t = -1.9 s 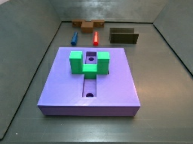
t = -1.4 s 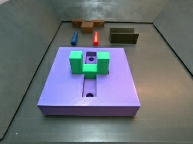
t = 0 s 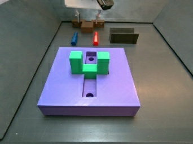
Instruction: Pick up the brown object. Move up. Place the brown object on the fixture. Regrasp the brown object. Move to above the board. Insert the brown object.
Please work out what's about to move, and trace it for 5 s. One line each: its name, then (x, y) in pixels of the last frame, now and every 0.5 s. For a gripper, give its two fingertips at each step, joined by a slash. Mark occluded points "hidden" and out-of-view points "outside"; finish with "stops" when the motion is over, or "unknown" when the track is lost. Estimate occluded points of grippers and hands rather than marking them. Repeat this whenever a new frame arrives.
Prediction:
brown T-shaped block: (88, 26) (88, 26) (88, 26) (88, 26) (88, 26) (89, 26) (90, 25) (88, 23) (89, 18) (89, 15) (93, 10)
gripper: (96, 23)/(80, 22) (95, 29)/(79, 27) (95, 31)/(79, 29) (95, 30)/(80, 29) (91, 30)/(84, 29) (92, 31)/(85, 30) (92, 30)/(85, 29) (92, 26)/(85, 26) (91, 19)/(84, 19) (92, 19)/(84, 19) (95, 13)/(88, 13)

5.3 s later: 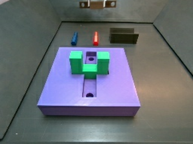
brown T-shaped block: (97, 5) (106, 2) (112, 2) (115, 5) (119, 8) (120, 16) (122, 23) (123, 27) (124, 29) (124, 30) (123, 31)
gripper: (100, 7)/(92, 6) outside outside (118, 0)/outside (122, 3)/(112, 3) (126, 9)/(117, 10) (127, 18)/(118, 19) (127, 25)/(118, 25) (129, 26)/(120, 27) (134, 27)/(117, 28) (140, 18)/(119, 18)

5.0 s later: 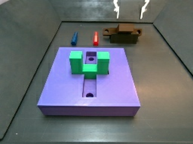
gripper: (140, 18)/(119, 18) (149, 8)/(125, 8) (146, 8)/(124, 6) (139, 6)/(120, 1) (140, 14)/(122, 5) (141, 18)/(121, 12) (138, 23)/(119, 21) (135, 29)/(116, 29) (134, 29)/(115, 30) (130, 30)/(119, 31) (129, 30)/(120, 30)

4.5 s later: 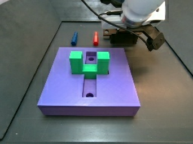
brown T-shaped block: (123, 31) (123, 31) (123, 28) (126, 15) (128, 3) hidden hidden hidden hidden (118, 0) (115, 0)
gripper: (130, 30)/(119, 31) (129, 30)/(120, 30) (128, 30)/(120, 30) (129, 30)/(120, 31) (135, 1)/(125, 1) outside outside outside outside outside outside

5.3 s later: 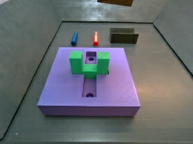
brown T-shaped block: (113, 1) (112, 5) (111, 10) (111, 14) (109, 20) (108, 26) (99, 33) (92, 43) (89, 51) (89, 59) (88, 67)
gripper: outside outside outside outside (112, 3)/(101, 0) (107, 7)/(100, 4) (97, 16)/(96, 11) (89, 27)/(89, 21) (89, 42)/(90, 35) (90, 56)/(91, 48) (87, 57)/(88, 49)

